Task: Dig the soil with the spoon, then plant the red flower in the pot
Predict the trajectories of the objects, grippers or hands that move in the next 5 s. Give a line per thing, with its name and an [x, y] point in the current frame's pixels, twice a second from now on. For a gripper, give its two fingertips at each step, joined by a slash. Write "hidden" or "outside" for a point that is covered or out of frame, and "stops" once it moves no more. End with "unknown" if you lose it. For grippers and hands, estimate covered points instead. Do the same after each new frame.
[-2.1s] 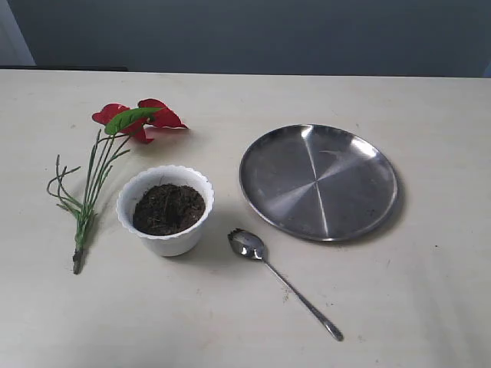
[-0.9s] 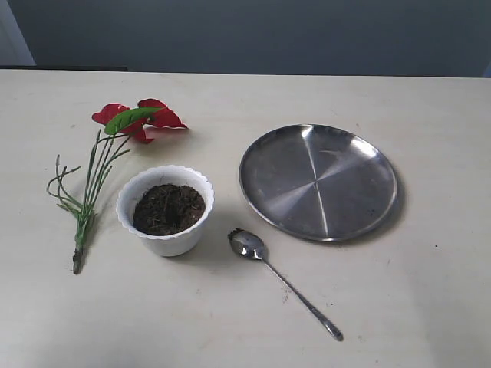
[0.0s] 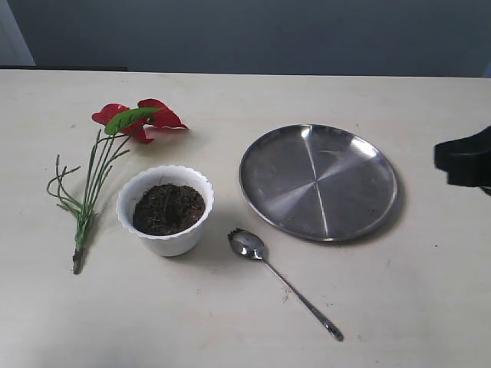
metal spoon: [279, 278] [279, 278] [279, 278] [282, 276] [290, 273] [298, 270] [298, 171] [255, 141] [213, 168] [208, 176] [215, 176]
robot's right gripper: [433, 157]/[446, 154] [328, 273]/[337, 265] [287, 305]/[313, 282] [283, 302]/[301, 286] [291, 303]/[294, 300] [308, 282]/[311, 279] [313, 188]/[315, 184] [270, 132]/[269, 128] [231, 168]/[228, 165] [228, 171]/[225, 168] [239, 160]/[236, 156]

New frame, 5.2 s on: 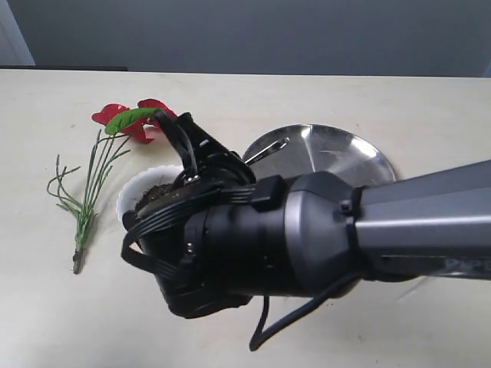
metal spoon: [218, 176] [218, 176] [217, 177] [217, 178] [263, 149] [303, 133] [313, 162] [309, 180] [308, 184] stops
robot's right gripper: [234, 175]/[232, 172] [242, 163]/[240, 160] [231, 181]/[229, 177] [233, 181]/[231, 177] [253, 137]/[253, 133] [322, 141]/[324, 139] [326, 175]/[328, 173] [321, 186]/[326, 181] [311, 175]/[329, 161] [163, 88]/[191, 85] [72, 102]/[104, 97]

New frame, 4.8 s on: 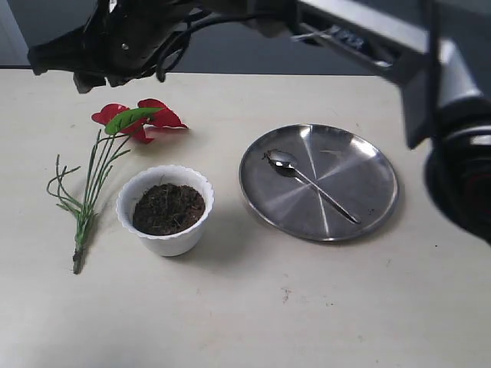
red flower with green stems: [109, 164] [109, 164] [109, 164] [109, 164] [109, 164] [109, 164] [109, 166] [109, 167] [106, 168] [100, 173] [95, 178]
robot's right gripper: [75, 82]/[109, 77] [62, 113]/[95, 109] [28, 158]/[62, 146] [40, 131]/[74, 122] [63, 178]/[93, 169] [72, 179]/[100, 170] [73, 181]/[101, 172] [78, 189]/[105, 179] [79, 189]/[100, 181] [82, 208]/[98, 201] [56, 191]/[90, 179]

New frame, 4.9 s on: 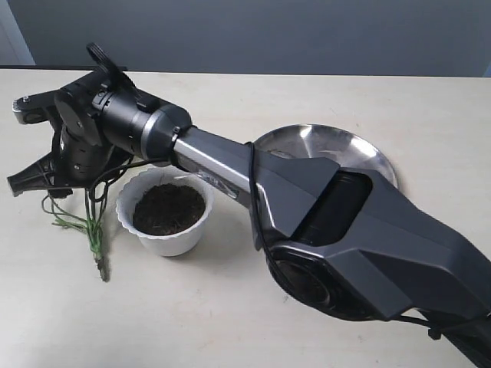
red flower with green stems: [95, 178] [95, 178] [94, 177] [80, 186] [83, 184] [83, 185] [71, 164] [16, 72] [20, 31] [16, 26] [0, 136]
robot's right gripper: [56, 191]/[90, 180] [65, 197]/[97, 185] [80, 200]/[97, 193] [85, 195]/[86, 195] [73, 203]/[99, 190] [83, 204]/[96, 198] [70, 185]/[72, 184] [9, 78]/[11, 77] [18, 40]/[20, 39] outside outside

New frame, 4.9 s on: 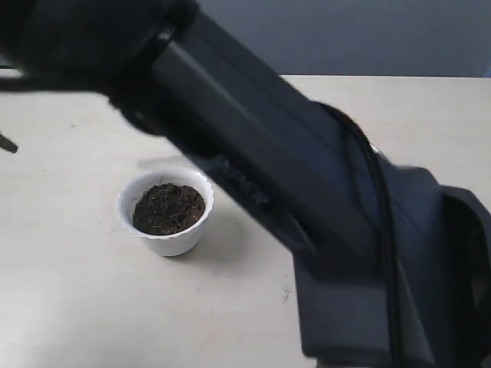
red flower with green stems: [0, 136] hidden hidden hidden hidden hidden [4, 2] hidden hidden hidden hidden

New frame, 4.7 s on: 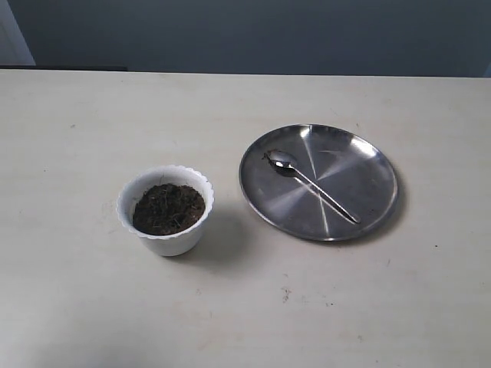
red flower with green stems: hidden hidden hidden hidden [128, 54] [140, 53] [126, 57] [104, 77] [83, 98] [94, 99] [118, 92]
robot's right gripper: outside outside outside outside [153, 77]/[155, 77] [120, 99]/[121, 98] [162, 65]/[164, 65] [140, 77]/[142, 77] [97, 137]/[98, 136] [104, 85]/[106, 84] [135, 122]/[136, 121]

